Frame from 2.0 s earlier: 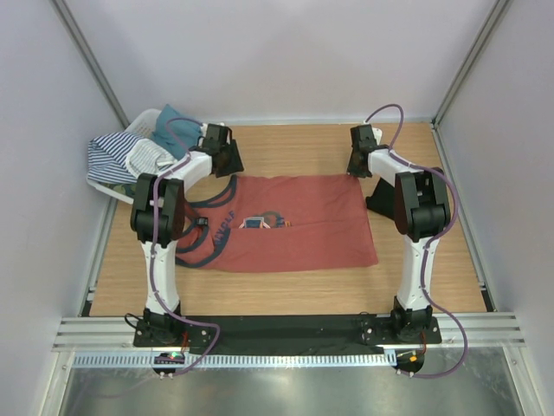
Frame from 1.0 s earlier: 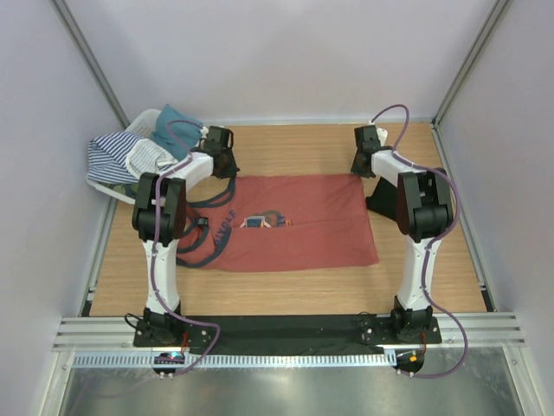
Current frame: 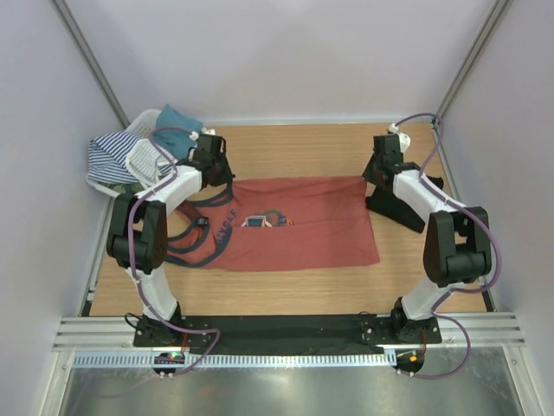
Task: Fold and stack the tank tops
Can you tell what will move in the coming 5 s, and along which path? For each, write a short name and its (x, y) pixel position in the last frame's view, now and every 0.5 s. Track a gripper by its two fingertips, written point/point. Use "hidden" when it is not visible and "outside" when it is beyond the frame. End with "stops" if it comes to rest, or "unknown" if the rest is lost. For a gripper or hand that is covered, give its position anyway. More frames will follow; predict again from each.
red tank top with dark trim: (275, 224) (273, 233) (274, 235) (275, 236) (275, 237) (275, 237) (275, 237) (275, 237) (277, 239) (279, 243) (280, 244)
robot's left gripper: (231, 179)/(232, 179) (227, 205)/(227, 204) (225, 217)/(226, 217) (224, 226)/(224, 226) (226, 231)/(226, 230) (226, 231)/(226, 231) (225, 231)/(226, 231) (228, 229)/(228, 229) (226, 233)/(227, 233) (225, 251)/(227, 251) (217, 256)/(233, 252)
robot's right gripper: (370, 177)/(370, 177) (373, 205)/(373, 205) (376, 215)/(376, 215) (379, 218)/(379, 218) (364, 226)/(373, 229) (360, 227)/(367, 230) (363, 225)/(363, 225) (373, 215)/(373, 215) (376, 227)/(376, 227) (375, 240)/(375, 240) (373, 237)/(382, 243)

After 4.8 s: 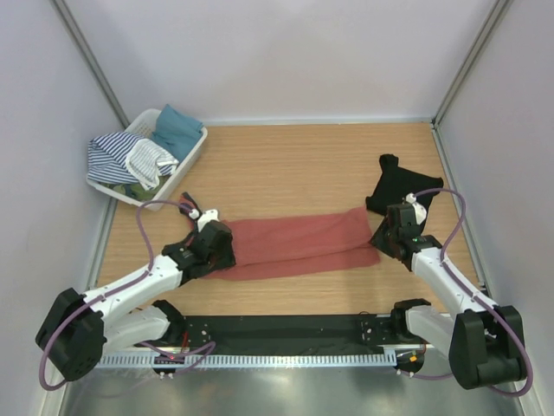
red tank top with dark trim: (280, 244) (280, 244) (280, 244) (280, 244) (282, 241) (282, 222) (280, 203) (281, 203) (284, 204) (290, 208) (290, 208)
robot's left gripper: (221, 259)/(234, 257) (210, 254)/(236, 248) (214, 267)/(234, 260) (199, 273)/(224, 256) (198, 248)/(216, 228) (247, 170)/(248, 169) (290, 141)/(303, 130) (267, 103)/(287, 92) (243, 149)/(266, 139) (233, 232)/(261, 229) (240, 285)/(259, 283)
robot's right gripper: (372, 240)/(380, 245) (372, 225)/(382, 231) (353, 215)/(361, 218) (343, 215)/(353, 218) (348, 225)/(353, 227) (329, 250)/(334, 251) (281, 270)/(293, 270) (290, 265)/(303, 265) (306, 276)/(309, 276) (311, 281)/(322, 282) (315, 280)/(323, 281)

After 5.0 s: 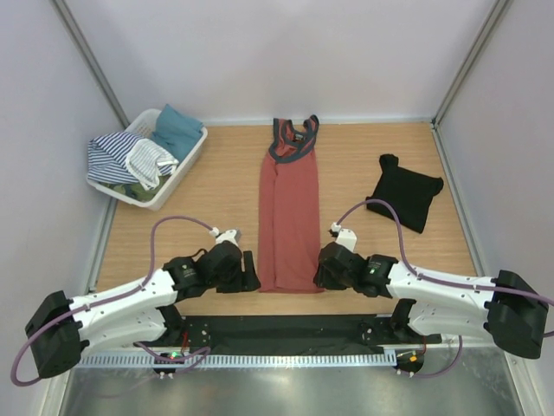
red tank top with dark trim: (290, 208) (290, 208) (290, 208) (290, 204) (290, 192) (291, 181) (291, 174) (290, 170) stops
robot's left gripper: (240, 285)/(259, 283) (253, 285)/(265, 283) (261, 284)/(265, 284) (261, 282)/(262, 282) (269, 248)/(270, 248) (257, 201)/(257, 201) (265, 173)/(266, 173) (263, 156)/(263, 156) (250, 168)/(269, 156) (250, 187)/(267, 178) (257, 215)/(270, 209)
robot's right gripper: (315, 280)/(323, 281) (318, 285)/(327, 286) (316, 285)/(320, 285) (319, 283)/(319, 283) (317, 241)/(317, 241) (320, 195)/(320, 195) (316, 167)/(316, 167) (315, 155)/(315, 155) (320, 168)/(339, 172) (323, 163)/(342, 168) (317, 202)/(330, 205)

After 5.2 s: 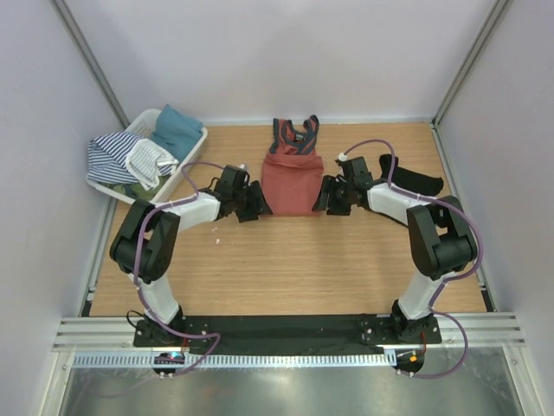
red tank top with dark trim: (292, 169) (292, 169) (292, 170) (291, 200) (291, 218) (291, 219) (291, 223) (291, 223) (291, 223) (291, 223) (294, 226)
robot's left gripper: (259, 217)/(271, 212) (261, 214)/(271, 210) (267, 213)/(267, 213) (265, 252)/(265, 252) (252, 269)/(265, 266) (253, 270)/(261, 268) (256, 279)/(267, 277) (246, 266)/(262, 263) (256, 269)/(271, 269) (275, 255)/(291, 255) (278, 264)/(293, 262)
robot's right gripper: (314, 209)/(327, 212) (312, 209)/(320, 211) (315, 213)/(315, 213) (323, 245)/(323, 245) (324, 267)/(337, 269) (310, 270)/(321, 273) (318, 280)/(326, 281) (305, 245)/(305, 245) (287, 213)/(287, 213) (287, 177)/(296, 179) (282, 180)/(292, 181)

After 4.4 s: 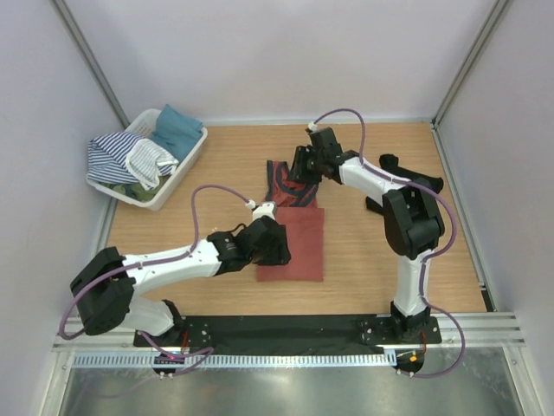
red tank top with dark trim: (291, 223) (294, 226) (297, 228) (298, 232) (297, 234) (296, 235) (295, 235) (294, 235) (290, 234) stops
robot's left gripper: (274, 256)/(290, 256) (278, 264)/(293, 262) (287, 274)/(302, 273) (284, 280)/(299, 278) (279, 281)/(294, 280) (277, 282)/(292, 281) (275, 283)/(291, 282) (277, 283)/(293, 283) (279, 283)/(295, 282) (272, 278)/(295, 278) (244, 264)/(267, 259)
robot's right gripper: (288, 180)/(297, 181) (282, 179)/(292, 181) (281, 169)/(281, 169) (278, 164)/(285, 165) (306, 142)/(319, 143) (330, 173)/(343, 174) (328, 190)/(338, 190) (328, 175)/(328, 175) (312, 166)/(315, 166) (293, 155)/(305, 157) (255, 167)/(267, 166)

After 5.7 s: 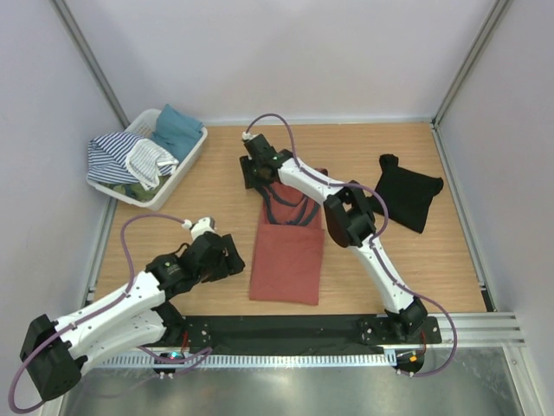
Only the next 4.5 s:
red tank top with dark trim: (288, 235) (288, 235) (288, 235) (289, 234) (290, 236) (292, 235) (295, 229) stops
robot's left gripper: (221, 270)/(243, 263) (218, 269)/(240, 262) (219, 271)/(240, 265) (221, 278)/(242, 272) (226, 279)/(246, 274) (235, 280)/(255, 276) (254, 275)/(265, 272) (257, 278)/(262, 277) (265, 287)/(266, 287) (270, 286)/(271, 286)
robot's right gripper: (246, 187)/(257, 184) (253, 185)/(256, 183) (255, 184)/(255, 184) (269, 171)/(269, 171) (286, 179)/(286, 179) (287, 172)/(287, 172) (285, 157)/(289, 158) (304, 172)/(314, 173) (323, 223)/(340, 225) (322, 226)/(323, 226)

